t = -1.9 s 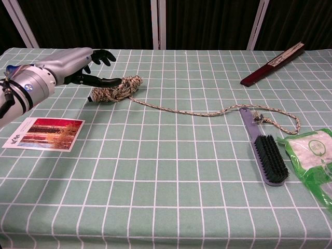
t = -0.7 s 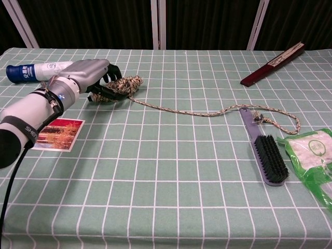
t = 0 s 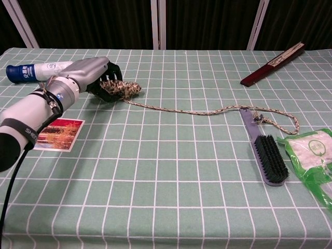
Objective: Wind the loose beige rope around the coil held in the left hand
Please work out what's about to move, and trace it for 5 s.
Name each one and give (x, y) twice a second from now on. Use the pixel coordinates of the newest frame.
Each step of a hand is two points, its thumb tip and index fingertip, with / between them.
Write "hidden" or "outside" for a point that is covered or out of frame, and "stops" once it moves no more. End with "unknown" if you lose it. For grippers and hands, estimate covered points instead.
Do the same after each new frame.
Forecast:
beige rope coil with loose tail: (117, 88) (126, 68) (128, 56) (123, 55) (123, 59) (124, 60) (124, 60) (123, 61) (122, 60) (125, 55) (148, 47)
left robot hand: (119, 98)/(122, 83) (131, 76)/(130, 62) (132, 67)/(130, 48) (127, 66)/(126, 46) (127, 70)/(126, 49) (129, 71)/(127, 51) (129, 71)/(127, 51) (128, 72)/(127, 52) (128, 70)/(126, 52) (129, 64)/(127, 47) (153, 56)/(149, 38)
right robot hand: outside outside outside (271, 115)/(260, 86) (267, 125)/(261, 106) (263, 125)/(260, 114) (262, 123)/(260, 116) (262, 123)/(261, 117) (261, 120)/(261, 113) (263, 95)/(262, 82) outside

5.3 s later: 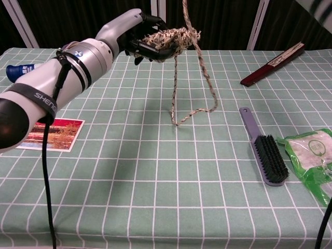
beige rope coil with loose tail: (170, 42) (201, 54) (186, 34) (153, 5) hidden (200, 9) (165, 20) (138, 28) (147, 21) (163, 27) (148, 13)
left robot hand: (175, 50)/(170, 32) (204, 65)/(201, 44) (190, 40)/(186, 25) (158, 1)/(153, 0) outside outside outside outside (147, 36)/(142, 11) (163, 41)/(158, 15) (153, 18)/(146, 1)
right robot hand: outside outside outside outside outside (276, 6)/(279, 0) (260, 12)/(265, 2) (244, 16)/(254, 3) outside outside outside

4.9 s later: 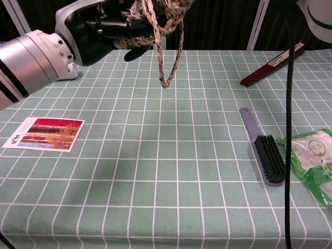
beige rope coil with loose tail: (158, 16) (106, 1) hidden hidden hidden (84, 2) (112, 6) (121, 9) (134, 14) (134, 10) (111, 4)
left robot hand: (160, 23)/(153, 1) (127, 0)/(119, 0) outside outside outside outside (119, 2)/(113, 0) (130, 10)/(122, 0) (139, 23)/(132, 1) (138, 9)/(134, 0) (121, 0)/(123, 0)

